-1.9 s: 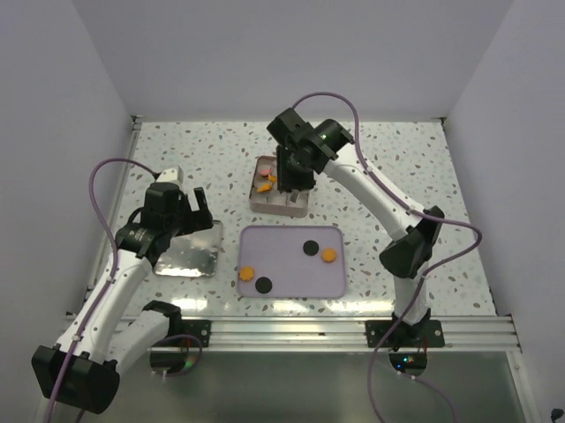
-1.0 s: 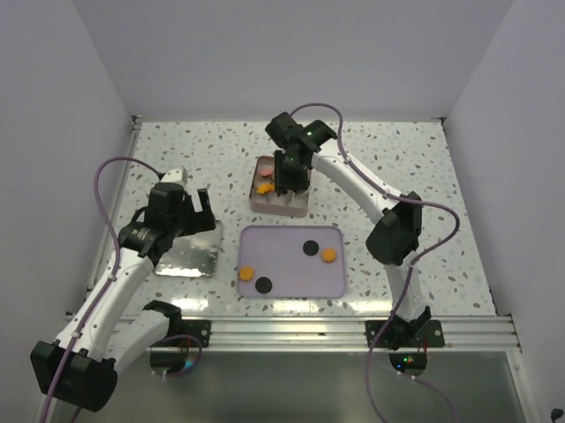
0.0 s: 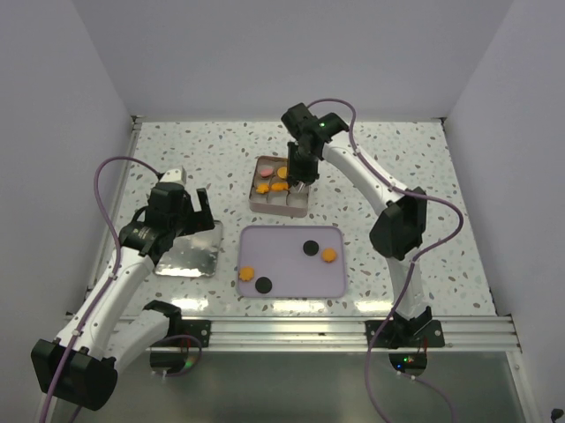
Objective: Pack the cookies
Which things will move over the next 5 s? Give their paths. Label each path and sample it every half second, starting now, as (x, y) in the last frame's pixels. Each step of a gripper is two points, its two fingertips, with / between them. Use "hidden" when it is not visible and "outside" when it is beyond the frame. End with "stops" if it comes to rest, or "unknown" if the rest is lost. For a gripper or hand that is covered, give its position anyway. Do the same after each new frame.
black round cookie: (311, 248) (311, 248) (311, 248) (311, 248) (311, 248) hidden hidden hidden hidden hidden (299, 184)
metal tongs: (296, 182) (312, 191) (335, 238) (322, 253) (316, 254) (315, 253) (313, 240) (309, 204) (306, 189) (307, 187) (300, 195)
robot's right gripper: (291, 186)/(298, 187) (310, 194)/(318, 195) (331, 253)/(345, 253) (321, 262)/(337, 262) (312, 262)/(328, 260) (316, 264)/(328, 262) (303, 242)/(314, 240) (299, 195)/(310, 194) (302, 196)/(312, 196) (303, 191)/(315, 191) (303, 190)/(316, 189)

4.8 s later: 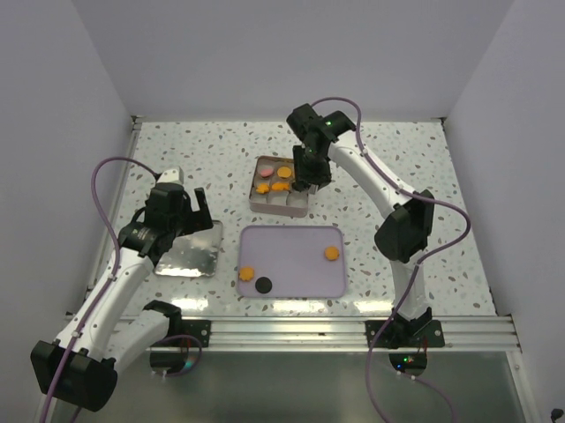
black round cookie: (263, 285) (263, 285) hidden hidden hidden (254, 211) (254, 201) (257, 194) stops
orange flower-shaped cookie: (246, 274) (246, 274) (246, 274) (246, 274) (246, 274) (247, 265) (247, 260) stops
metal tongs: (307, 184) (283, 220) (273, 267) (274, 295) (275, 300) (271, 253) (267, 211) (268, 201) stops
robot's right gripper: (302, 190)/(316, 189) (297, 189)/(311, 188) (274, 281)/(288, 274) (270, 308)/(285, 300) (276, 310)/(287, 304) (267, 285)/(277, 280) (266, 203)/(277, 201) (270, 210)/(281, 208) (273, 209)/(285, 206) (270, 207)/(284, 204) (269, 206)/(283, 203)

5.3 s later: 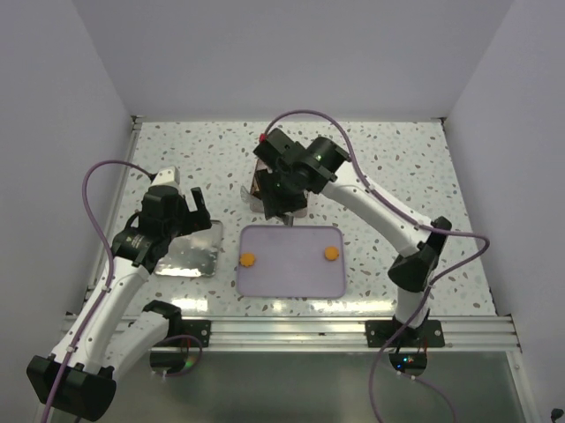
orange flower-shaped cookie: (247, 260) (247, 260) (247, 260) hidden hidden hidden hidden hidden hidden (279, 201) (279, 201)
metal tongs: (267, 206) (274, 274) (267, 282) (255, 279) (259, 273) (260, 270) (270, 221) (285, 203) (286, 203) (293, 201) (322, 220)
robot's right gripper: (268, 216)/(283, 213) (276, 286)/(291, 279) (270, 296)/(285, 288) (257, 292)/(272, 283) (259, 281)/(274, 274) (263, 278)/(273, 273) (265, 208)/(276, 205) (282, 205)/(292, 203) (284, 213)/(297, 210) (281, 199)/(296, 196) (328, 231)/(344, 230)

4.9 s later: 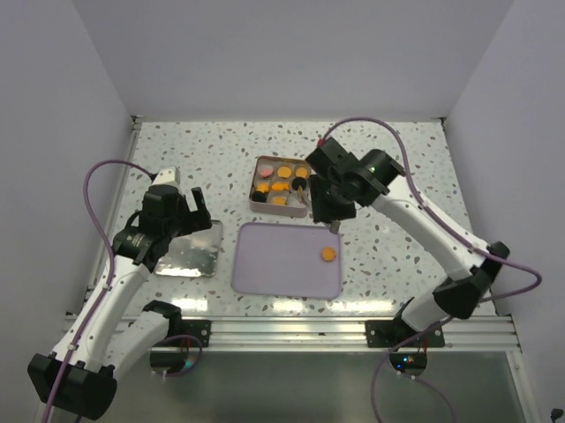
orange round cookie: (328, 254) (328, 254) (328, 254) (328, 254) (328, 254) (328, 254) (328, 254) (298, 206) hidden hidden (298, 203)
metal tongs: (318, 211) (334, 246) (343, 266) (338, 265) (334, 254) (336, 260) (337, 263) (308, 220) (298, 203) (300, 204) (301, 196)
robot's right gripper: (317, 219)/(333, 218) (343, 267)/(359, 268) (342, 274)/(358, 275) (337, 274)/(353, 274) (327, 254)/(343, 254) (333, 268)/(349, 267) (336, 272)/(347, 271) (306, 224)/(317, 223) (294, 210)/(305, 208) (299, 210)/(310, 208) (301, 210)/(318, 207)

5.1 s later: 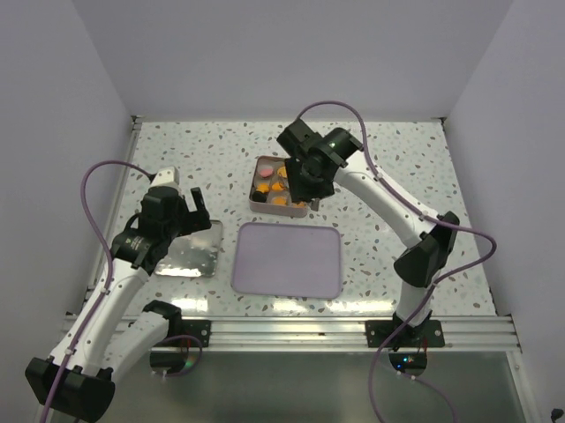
metal tongs: (301, 194) (364, 181) (371, 187) (371, 183) stops
tin lid with bunny picture: (189, 249) (189, 249) (189, 249) (189, 249) (189, 249) (189, 249) (187, 249) (187, 249) (195, 213) (241, 150) (279, 117)
robot's left gripper: (176, 220)/(208, 214) (179, 221)/(210, 215) (181, 222)/(213, 216) (182, 230)/(213, 224) (189, 236)/(217, 234) (201, 236)/(221, 235) (213, 244)/(226, 246) (220, 244)/(220, 244) (221, 202)/(221, 202) (255, 142)/(255, 142) (271, 109)/(271, 109)
robot's right gripper: (300, 200)/(318, 197) (355, 200)/(372, 201) (360, 204)/(375, 207) (358, 198)/(372, 202) (356, 192)/(380, 200) (361, 183)/(387, 193) (366, 196)/(393, 206) (370, 210)/(398, 221) (363, 198)/(389, 210) (330, 150)/(342, 166) (304, 120)/(307, 134)

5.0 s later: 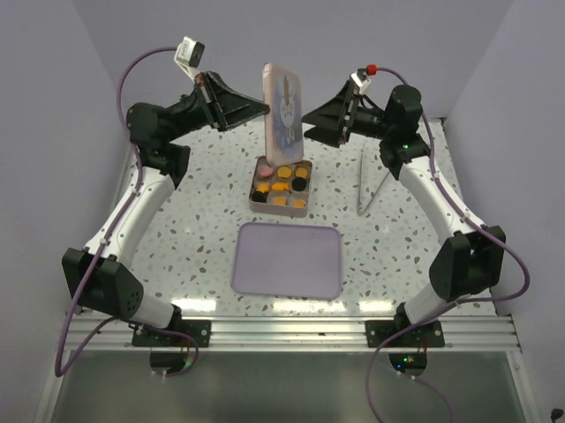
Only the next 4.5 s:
tin lid with bunny picture: (282, 115) (278, 112) (285, 105) (286, 123) (288, 135) (285, 156) (277, 167) (276, 168) (280, 173) (280, 180)
robot's left gripper: (268, 106)/(268, 106) (251, 103)/(251, 103) (246, 95)/(246, 95) (255, 126)/(246, 118) (251, 152)/(252, 138) (234, 169)/(248, 155) (246, 180)/(263, 168) (245, 183)/(263, 173) (256, 182)/(274, 174) (255, 186)/(275, 179)
robot's right gripper: (303, 119)/(305, 133) (305, 108)/(301, 122) (302, 114)/(300, 117) (300, 122)/(299, 123) (302, 129)/(302, 131) (300, 147)/(301, 149) (282, 166)/(283, 169) (283, 163)/(285, 165) (290, 171)/(291, 173) (302, 180)/(311, 189)

